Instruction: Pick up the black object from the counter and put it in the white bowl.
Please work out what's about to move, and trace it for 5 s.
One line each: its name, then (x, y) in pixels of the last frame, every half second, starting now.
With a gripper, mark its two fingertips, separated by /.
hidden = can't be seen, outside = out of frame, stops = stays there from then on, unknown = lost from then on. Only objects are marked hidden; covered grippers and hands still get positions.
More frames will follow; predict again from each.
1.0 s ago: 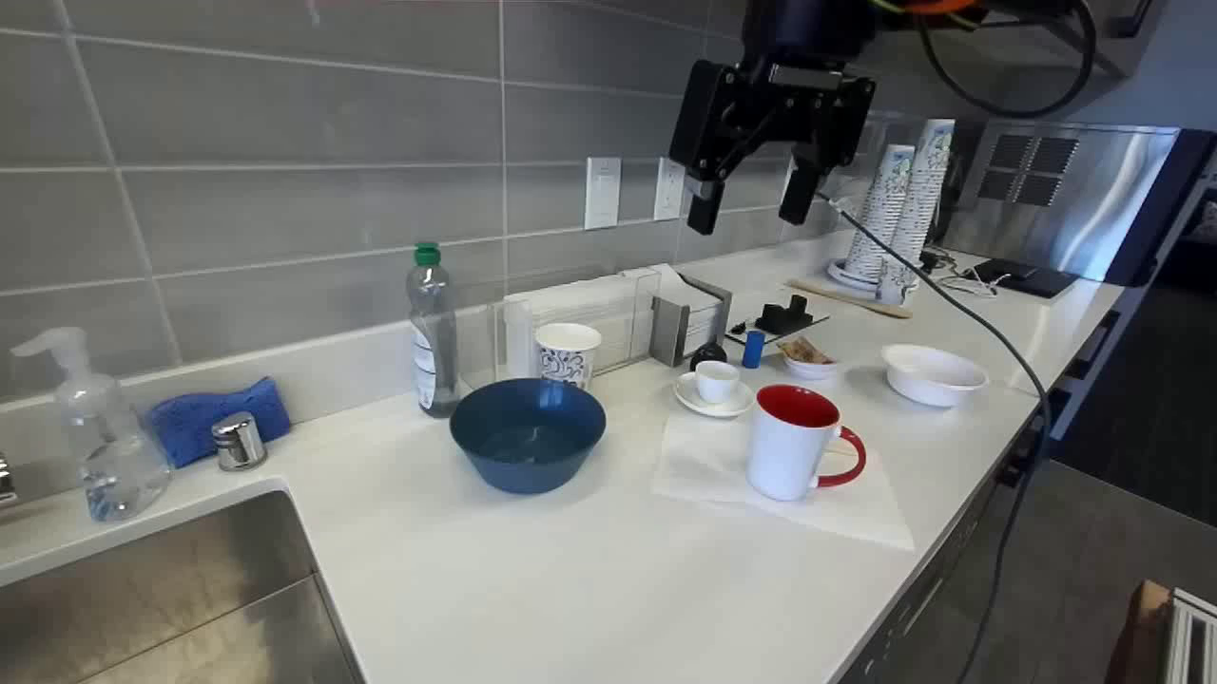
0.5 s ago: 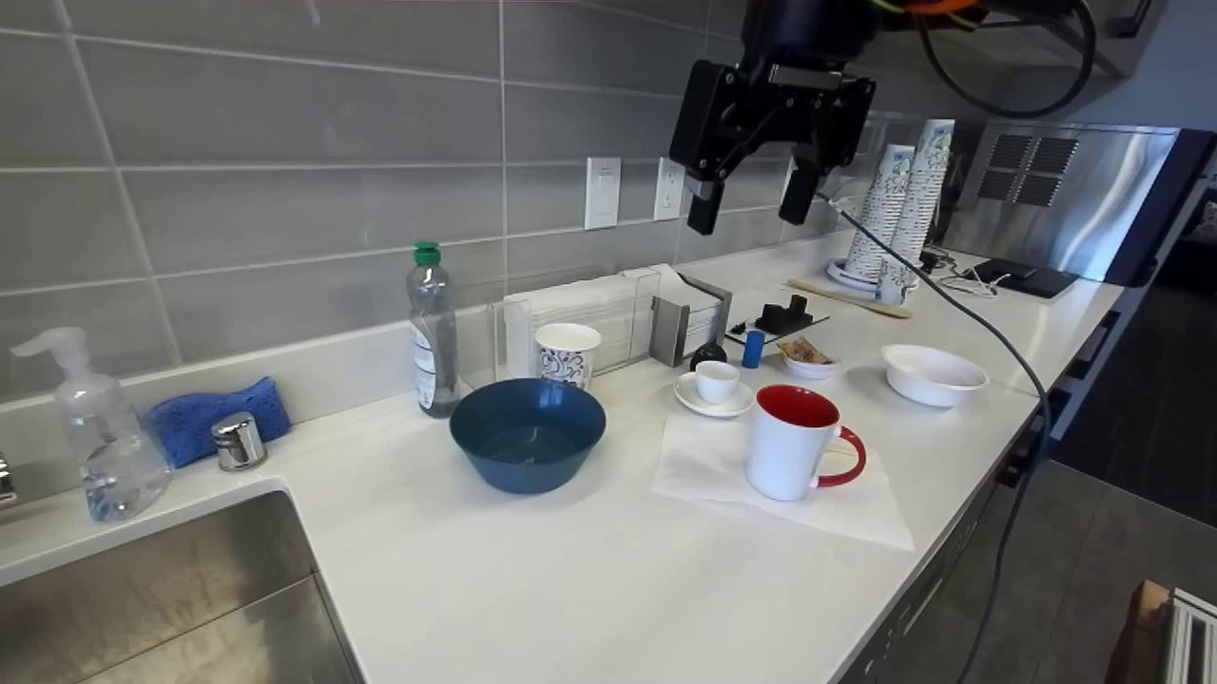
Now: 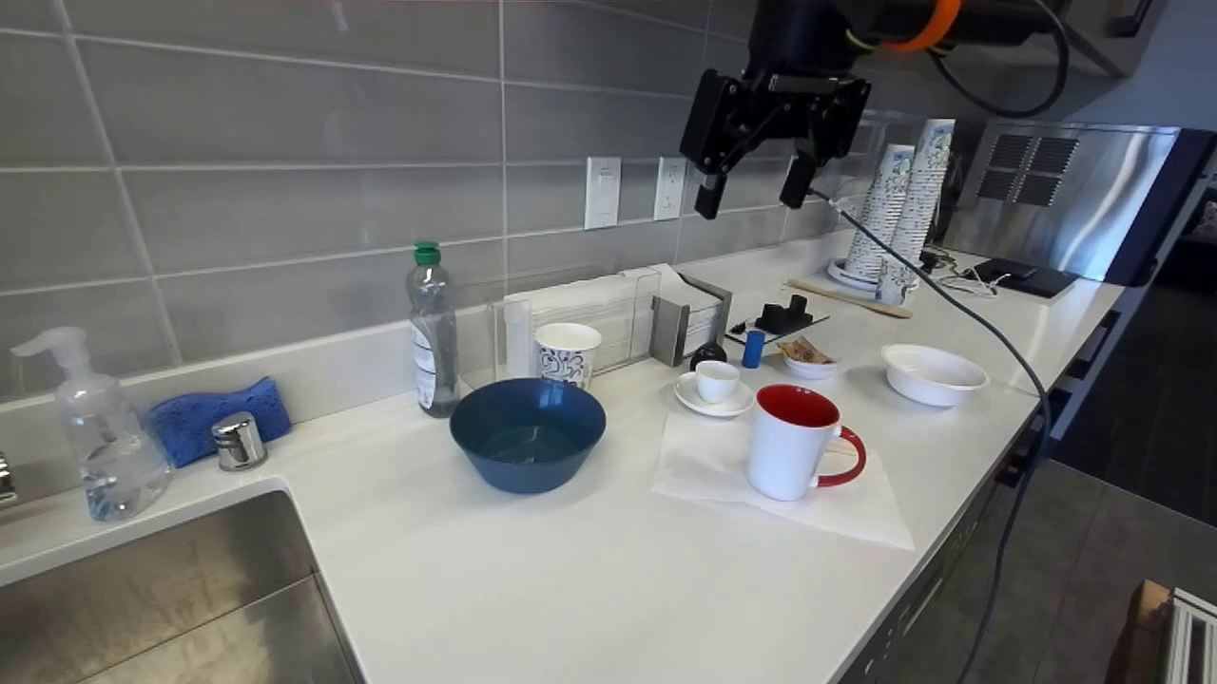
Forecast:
small black rounded object: (707, 359) (707, 359) (707, 359) (707, 359) (707, 359) (707, 359) (707, 359) (707, 359) (707, 359) (710, 342) (724, 306)
gripper: (786, 202)/(707, 211) (796, 250)/(728, 250) (785, 299)/(724, 296) (773, 309)/(714, 306) (772, 310)/(715, 309) (760, 337)/(706, 336) (737, 349)/(686, 350) (735, 358)/(685, 360) (718, 366)/(688, 366) (716, 347)/(698, 346) (731, 311)/(713, 311)

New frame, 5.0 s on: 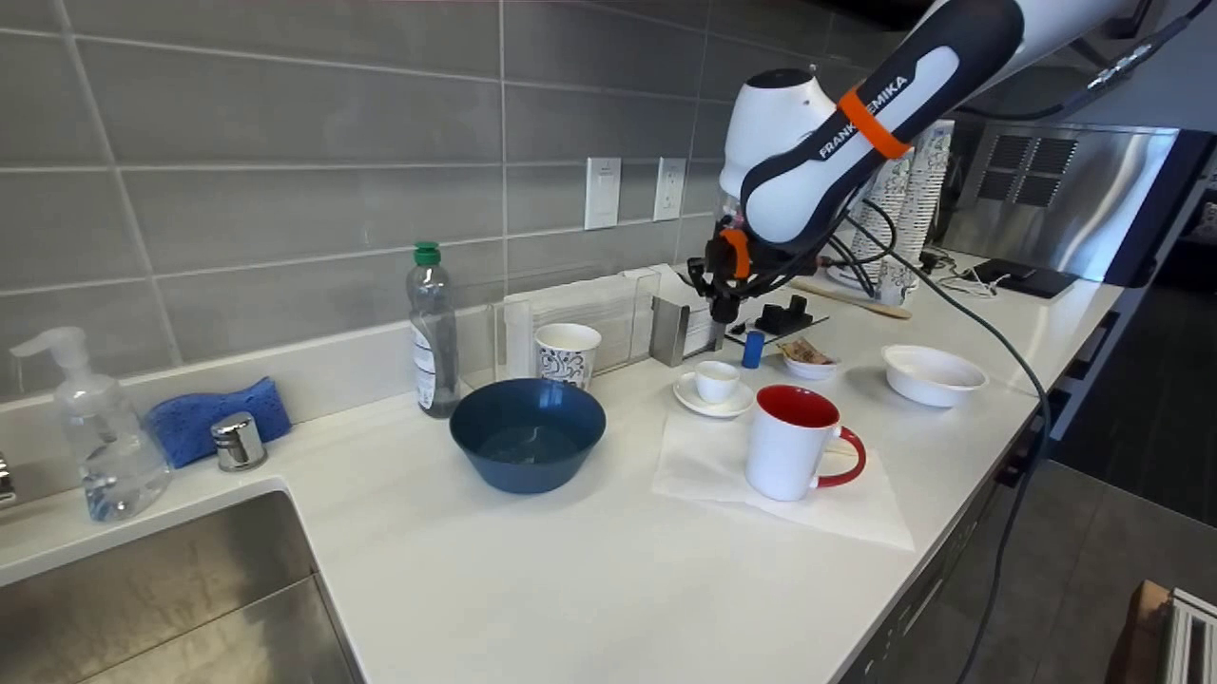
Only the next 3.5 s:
small black rounded object: (724, 306) (774, 285) (860, 287) (928, 319) (932, 340) (927, 350) (923, 361) (918, 371)
gripper: (731, 311)/(713, 311) (779, 289)/(760, 287) (869, 295)/(849, 294) (939, 330)/(917, 327) (942, 350)/(917, 345) (942, 324)/(885, 314) (871, 283)/(809, 272) (802, 284)/(742, 267)

